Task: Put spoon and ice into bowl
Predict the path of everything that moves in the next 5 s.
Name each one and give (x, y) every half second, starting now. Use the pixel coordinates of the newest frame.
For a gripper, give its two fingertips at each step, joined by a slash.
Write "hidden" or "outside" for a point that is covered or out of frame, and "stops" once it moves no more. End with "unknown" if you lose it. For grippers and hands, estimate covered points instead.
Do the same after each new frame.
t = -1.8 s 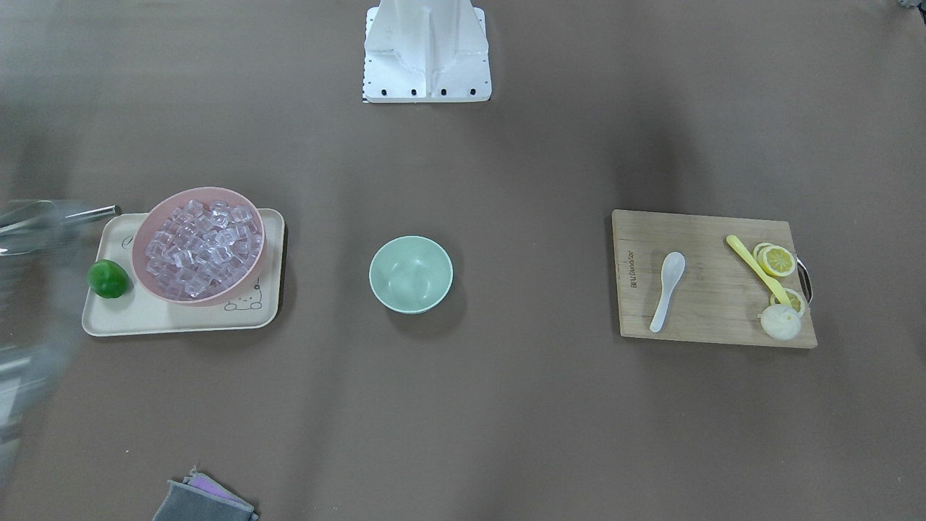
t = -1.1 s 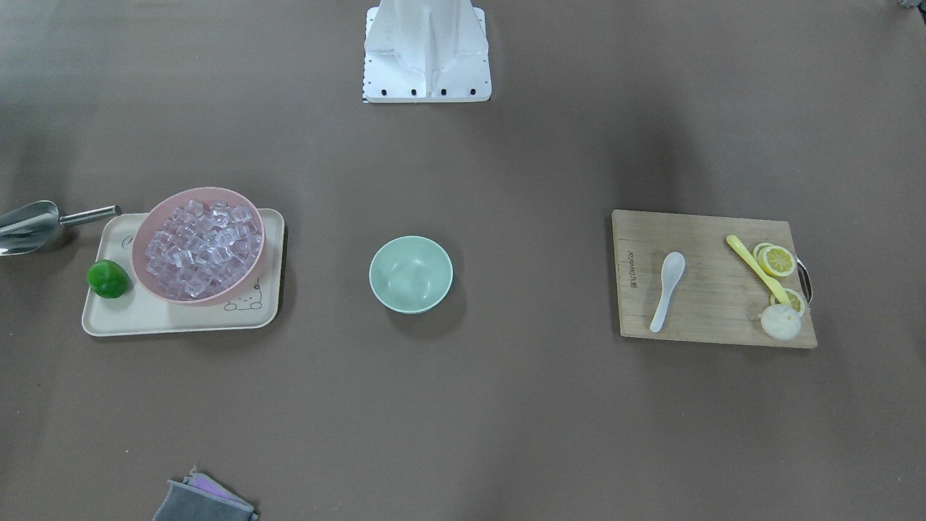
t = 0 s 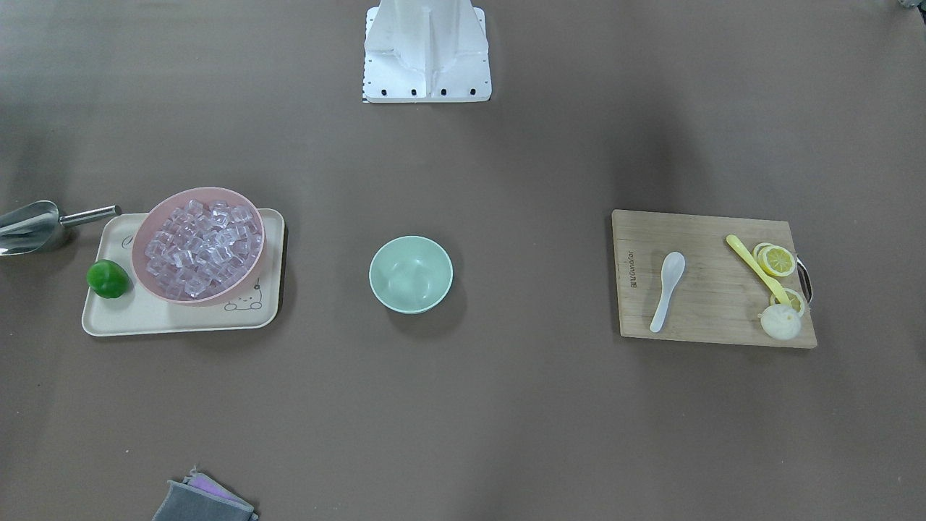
white ceramic spoon: (668, 287) (668, 287) (668, 287) (668, 287) (668, 287) (668, 287) (668, 287) (668, 287) (668, 286) (655, 278) (642, 269)
robot's left gripper: outside outside outside outside/(897, 217) (801, 273)/(744, 246) (706, 295)/(655, 271) (683, 304)/(638, 285) (673, 306)/(648, 296) (669, 306)/(649, 298) (660, 302)/(656, 300) (661, 287)/(658, 285)
robot's right gripper: outside outside outside outside outside outside outside outside outside (8, 270)/outside (32, 266)/outside

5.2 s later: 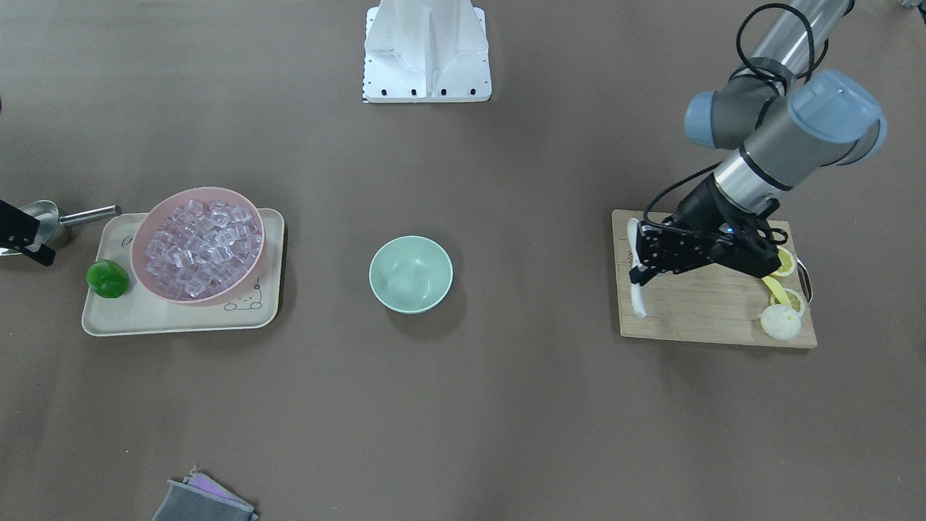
white ceramic spoon: (635, 265) (550, 258) (479, 254) (442, 257) (416, 261) (413, 268) (410, 274) (411, 281) (418, 286) stops
robot's left gripper: (620, 281)/(616, 280) (506, 273)/(503, 273) (467, 279)/(463, 279) (433, 274)/(429, 274) (405, 287)/(402, 287) (403, 296)/(399, 296) (411, 294)/(407, 294) (416, 297)/(412, 296) (424, 305)/(420, 305) (426, 309)/(423, 309) (426, 307)/(415, 305)
robot's right gripper: (69, 261)/(8, 279) (183, 251)/(124, 267) (228, 254)/(176, 249) (228, 256)/(186, 234) (241, 252)/(203, 228) (237, 251)/(201, 226) (233, 250)/(197, 225) (234, 247)/(198, 222) (243, 242)/(207, 219) (241, 243)/(209, 222) (231, 241)/(218, 232)

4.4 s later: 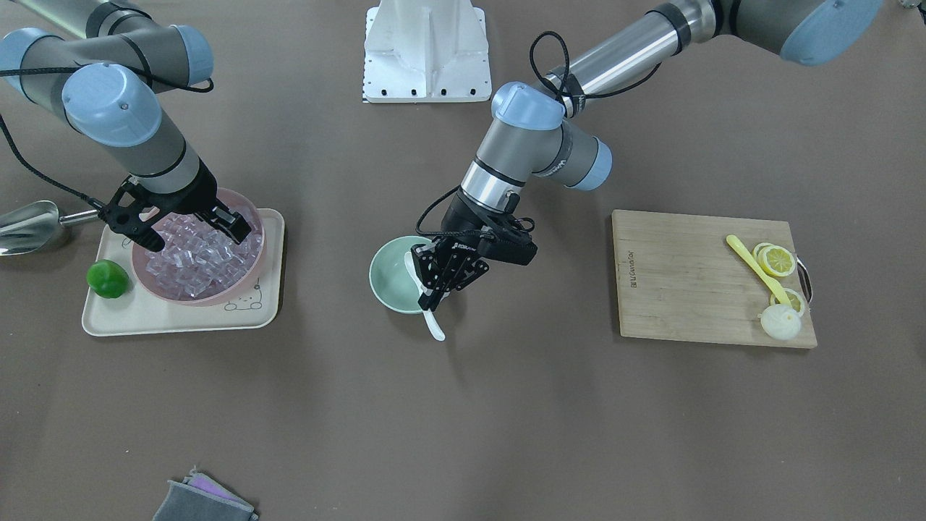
clear ice cube: (234, 240) (225, 240) (217, 239) (249, 240) (297, 241) (341, 246) (382, 256) (415, 263) stops
robot's left gripper: (426, 310)/(423, 309) (424, 307)/(419, 307) (439, 301)/(397, 291) (488, 295)/(439, 280) (689, 298)/(637, 277) (875, 273)/(815, 248) (922, 255)/(862, 230) outside/(871, 230) outside/(873, 225) outside/(874, 214) outside/(901, 199)
robot's right gripper: (243, 242)/(209, 221) (233, 241)/(216, 231) (225, 242)/(213, 233) (212, 228)/(200, 220) (282, 229)/(267, 224) (377, 259)/(362, 257) (418, 263)/(400, 262) (427, 240)/(377, 242) (284, 210)/(224, 222) (75, 233)/(7, 253) outside

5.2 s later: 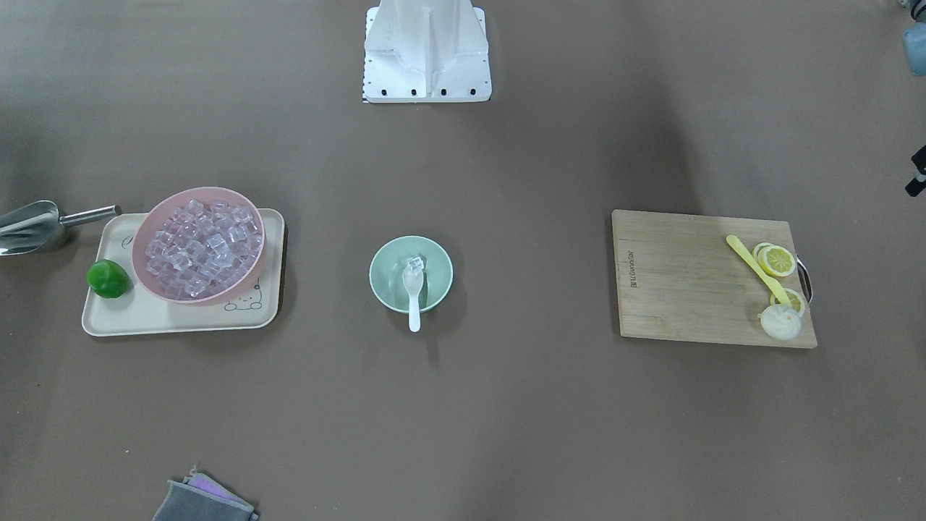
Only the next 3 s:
robot's left gripper: outside/(916, 191) outside outside stops

